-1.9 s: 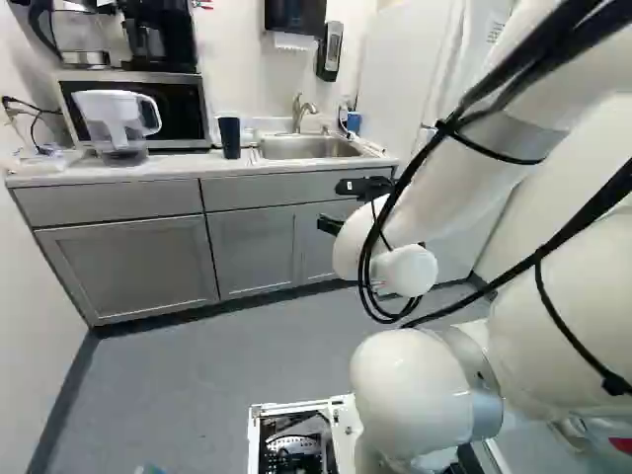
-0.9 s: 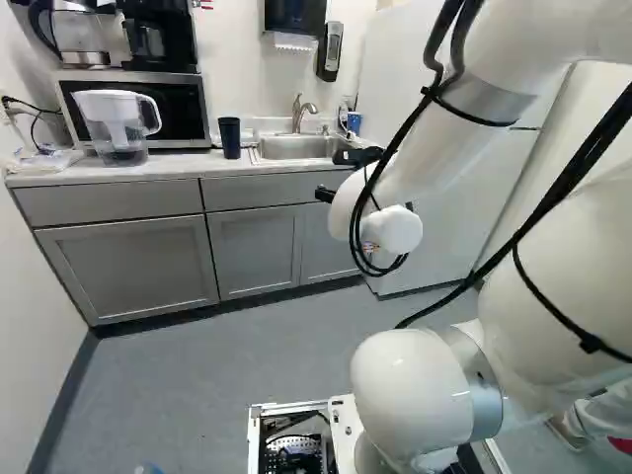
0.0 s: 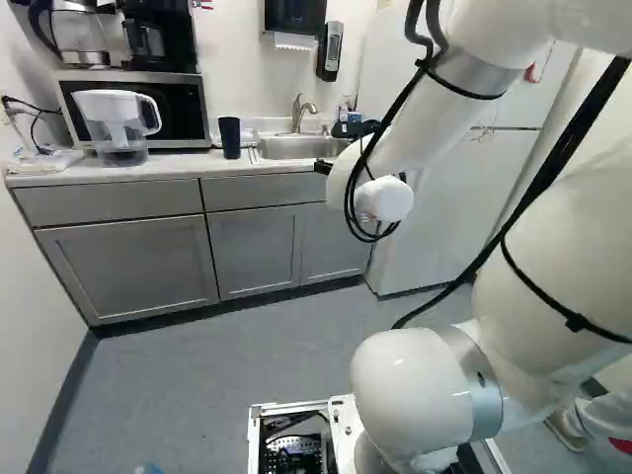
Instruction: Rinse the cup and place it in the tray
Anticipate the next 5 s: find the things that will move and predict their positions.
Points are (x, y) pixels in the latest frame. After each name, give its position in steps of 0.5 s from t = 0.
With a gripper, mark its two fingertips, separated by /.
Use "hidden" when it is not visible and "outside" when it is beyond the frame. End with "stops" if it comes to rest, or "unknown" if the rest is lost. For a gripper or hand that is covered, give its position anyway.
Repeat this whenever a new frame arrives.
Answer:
black robot gripper: (318, 165)/(365, 162) (318, 155)/(365, 152) (317, 147)/(365, 144) (317, 139)/(365, 136) (317, 131)/(366, 128) (318, 123)/(366, 120) (318, 115)/(367, 113) (318, 109)/(368, 107) (319, 102)/(369, 100) (319, 93)/(370, 92) (319, 93)/(370, 92)

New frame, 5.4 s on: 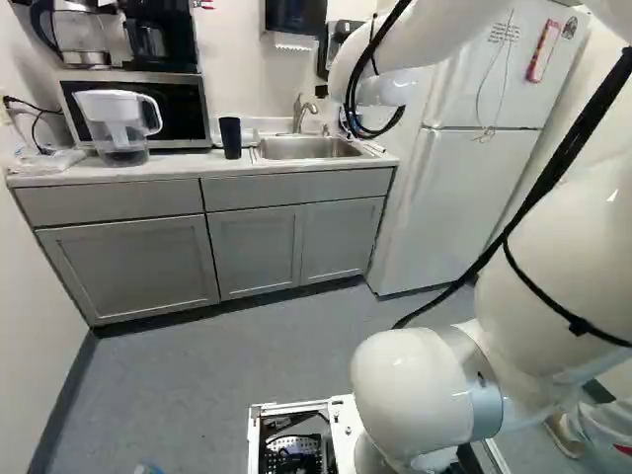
dark plastic cup: (231, 138) (228, 139) (227, 139) (235, 140) (248, 141) (262, 142) (266, 146) (270, 149) (261, 153) stops
metal faucet handle: (298, 101) (297, 101) (298, 102) (310, 102) (326, 104) (344, 105) (354, 107) (364, 109) (363, 111) (371, 111) (374, 111)

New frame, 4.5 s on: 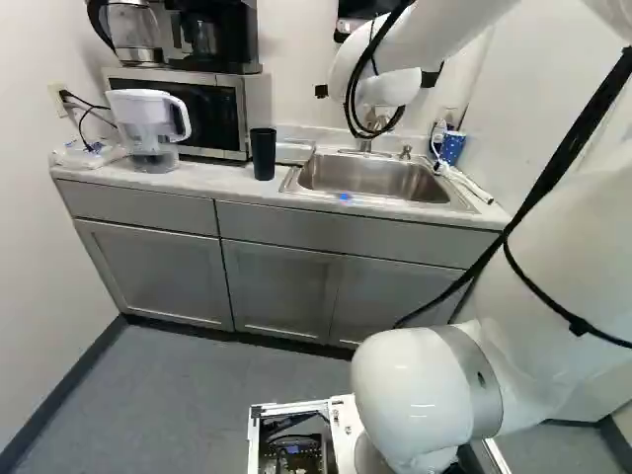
black robot gripper: (319, 93)/(370, 92) (319, 93)/(370, 92) (319, 93)/(370, 92) (319, 93)/(370, 92) (321, 96)/(371, 95) (324, 101)/(371, 100) (328, 106)/(371, 106) (331, 108)/(372, 108) (334, 110)/(373, 110) (336, 109)/(374, 109) (337, 104)/(375, 105)

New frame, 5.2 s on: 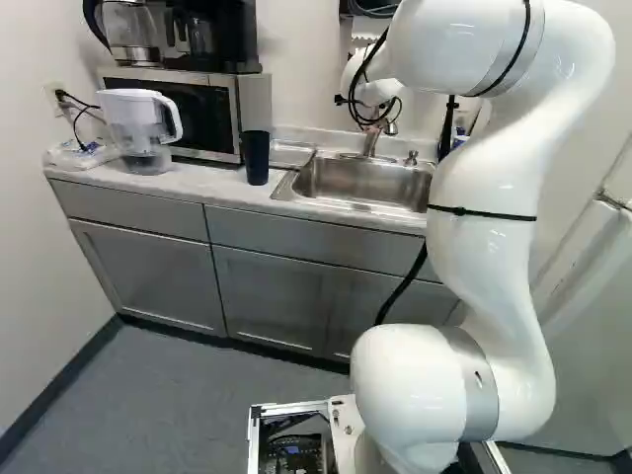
black robot gripper: (338, 102)/(376, 103) (339, 95)/(378, 97) (337, 95)/(376, 97) (330, 96)/(370, 98) (320, 98)/(362, 99) (312, 108)/(356, 109) (313, 122)/(359, 123) (323, 138)/(369, 139) (335, 153)/(382, 155) (351, 162)/(397, 165) (363, 163)/(409, 167)

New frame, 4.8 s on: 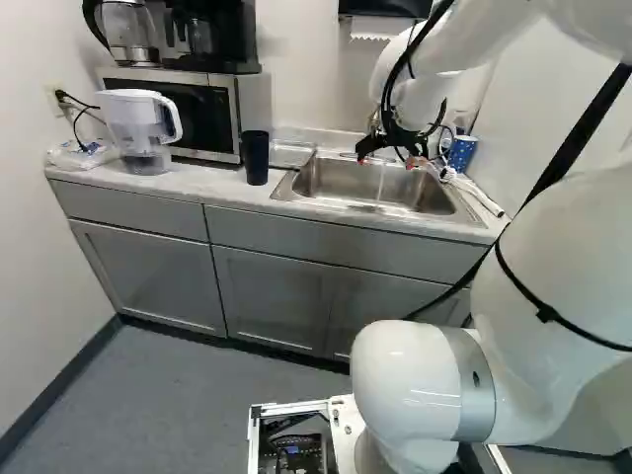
black robot gripper: (361, 163)/(408, 167) (364, 163)/(411, 168) (353, 163)/(400, 167) (341, 163)/(388, 166) (324, 163)/(371, 165) (308, 164)/(355, 163) (292, 164)/(339, 161) (276, 164)/(322, 159) (260, 163)/(305, 158) (250, 163)/(295, 156) (249, 165)/(294, 158)

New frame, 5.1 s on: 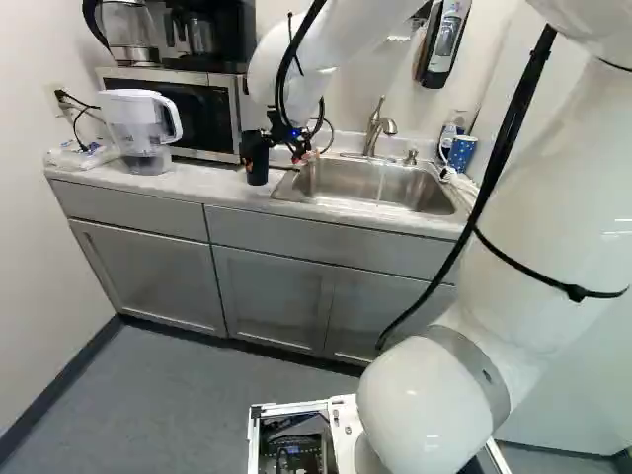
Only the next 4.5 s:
dark plastic cup: (256, 157) (256, 157) (256, 157) (256, 157) (256, 157) (256, 157) (256, 157) (256, 157) (256, 155) (260, 143)
black robot gripper: (249, 166)/(294, 159) (244, 168)/(289, 161) (239, 168)/(285, 161) (236, 166)/(281, 160) (233, 165)/(278, 159) (231, 163)/(277, 159) (231, 163)/(276, 159) (240, 162)/(271, 159) (243, 159)/(269, 156) (247, 147)/(273, 144)

